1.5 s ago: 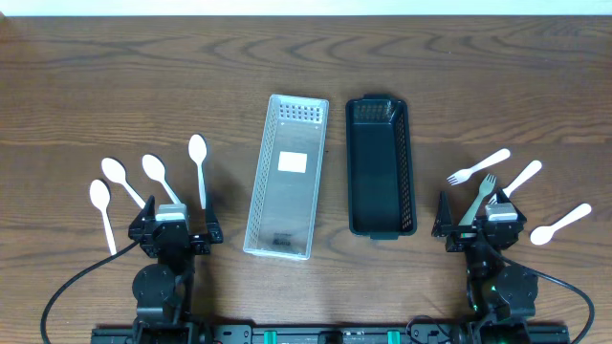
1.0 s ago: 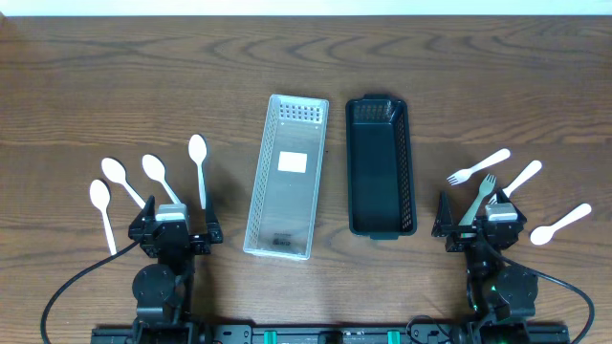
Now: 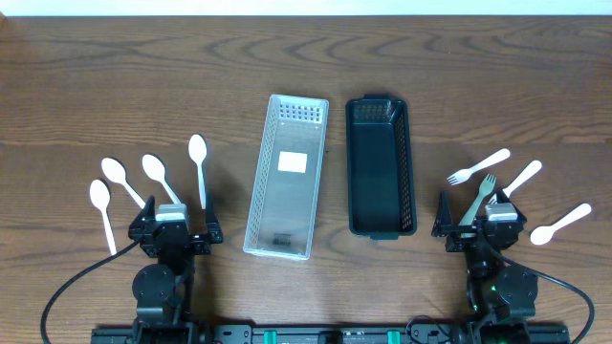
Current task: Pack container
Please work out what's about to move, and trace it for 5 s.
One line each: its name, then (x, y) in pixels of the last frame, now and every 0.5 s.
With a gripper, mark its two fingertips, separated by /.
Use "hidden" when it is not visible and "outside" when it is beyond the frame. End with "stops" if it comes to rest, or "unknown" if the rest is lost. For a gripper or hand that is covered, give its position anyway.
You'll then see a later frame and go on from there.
black plastic basket: (381, 166) (381, 166) (381, 166) (381, 166) (381, 166) (381, 166) (381, 166) (380, 166) (375, 166) (361, 167) (361, 166)
robot's left gripper: (154, 197)/(207, 195) (154, 197)/(207, 195) (155, 205)/(204, 196) (150, 176)/(202, 163) (186, 185)/(202, 181) (205, 189)/(206, 189) (221, 190)/(222, 190) (224, 197)/(225, 197) (242, 203)/(243, 203) (256, 203)/(257, 203) (261, 201)/(262, 201)
robot's right gripper: (443, 193)/(496, 190) (443, 193)/(496, 190) (439, 195)/(489, 192) (440, 161)/(492, 161) (445, 165)/(452, 166) (436, 173)/(444, 173) (418, 178)/(425, 178) (413, 179)/(420, 179) (411, 180)/(418, 179) (395, 185)/(403, 183) (394, 183)/(403, 182)

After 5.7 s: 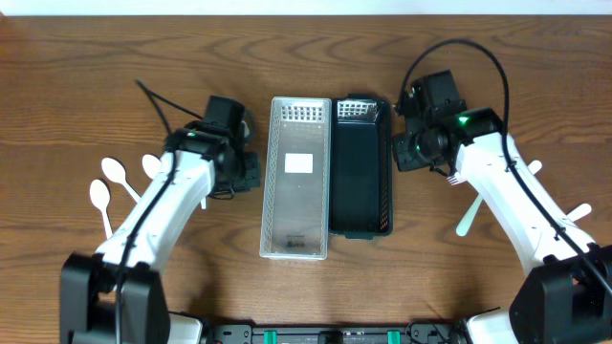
clear plastic basket: (296, 178) (296, 178) (296, 178) (296, 178) (297, 175) (298, 165) (298, 159) (298, 159) (296, 159) stops
robot's left gripper: (246, 181)/(247, 181) (233, 236)/(234, 236) (265, 275)/(266, 276) (280, 278)/(281, 278) (289, 271)/(290, 271) (285, 258)/(286, 259) (287, 251)/(288, 251) (265, 222)/(266, 222) (226, 206)/(228, 206) (226, 206)/(228, 206) (213, 207)/(241, 206)
robot's right gripper: (401, 154)/(408, 152) (383, 156)/(391, 154) (382, 153)/(390, 150) (382, 155)/(391, 152) (382, 155)/(391, 152) (382, 155)/(392, 152) (385, 155)/(394, 152) (406, 148)/(406, 148) (394, 143)/(394, 143) (389, 141)/(392, 140) (428, 104)/(470, 109)

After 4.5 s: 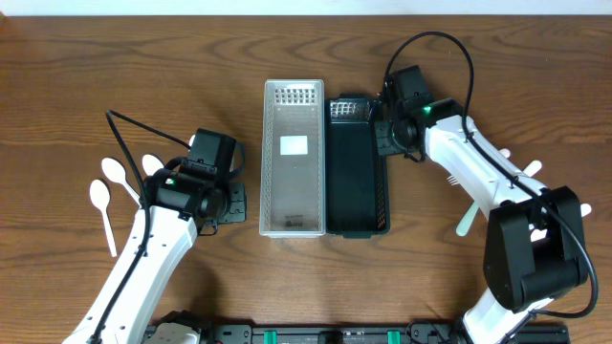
robot's left gripper: (226, 206)/(228, 206) (213, 207)/(241, 206) stops
robot's right gripper: (389, 141)/(392, 140) (428, 104)/(470, 109) (479, 114)/(517, 146) (453, 138)/(487, 168) (450, 142)/(483, 171) (452, 143)/(484, 173) (450, 152)/(481, 181) (450, 153)/(478, 180) (458, 151)/(477, 169) (463, 155)/(474, 165) (465, 158)/(470, 163)

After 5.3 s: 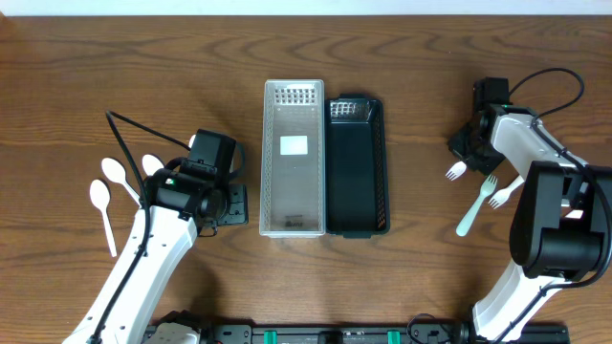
white plastic fork: (472, 157) (464, 154) (375, 140) (361, 164) (353, 174) stops
robot's right gripper: (466, 159)/(469, 162) (456, 158)/(459, 160) (371, 138)/(375, 138) (350, 170)/(364, 170) (416, 110)/(441, 117) (490, 148)/(518, 165) (473, 172)/(500, 187) (470, 175)/(497, 190) (469, 176)/(495, 191) (469, 179)/(490, 190) (474, 181)/(485, 187)

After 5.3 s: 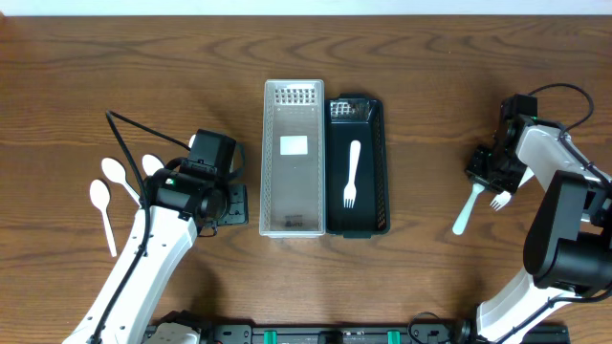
mint green plastic fork: (471, 203) (439, 147) (374, 172) (356, 182) (363, 185) stops
white plastic fork: (515, 185) (515, 185) (515, 185) (515, 185) (515, 185) (515, 185) (516, 186) (521, 189) (508, 186) (440, 163) (371, 140)
robot's right gripper: (475, 182)/(484, 187) (437, 113)/(447, 115) (344, 144)/(354, 144) (351, 134)/(371, 135) (526, 107)/(559, 134) (515, 175)/(539, 199) (506, 185)/(528, 207) (513, 191)/(521, 199) (515, 193)/(517, 195) (448, 113)/(451, 114) (368, 143)/(372, 143)

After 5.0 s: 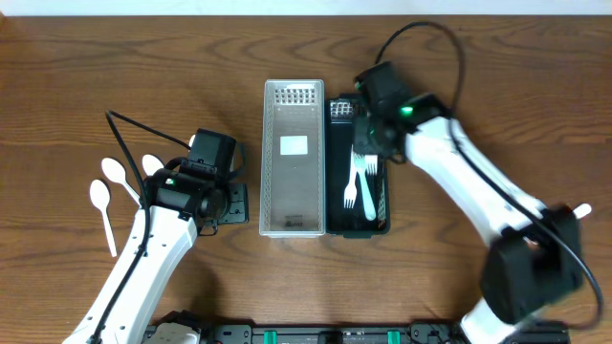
white plastic fork: (371, 140) (347, 155) (341, 158) stops
white plastic spoon: (559, 225) (559, 225) (559, 225) (559, 225) (559, 225) (559, 225) (559, 224) (558, 223) (535, 192) (449, 145) (368, 141)
robot's right gripper: (368, 143)/(372, 143) (356, 153)/(373, 153) (530, 108)/(557, 134) (569, 181)/(585, 213) (545, 210)/(562, 239) (546, 210)/(562, 237) (544, 211)/(561, 238) (550, 219)/(556, 227) (540, 210)/(542, 213) (424, 117)/(428, 118) (355, 161)/(359, 161)

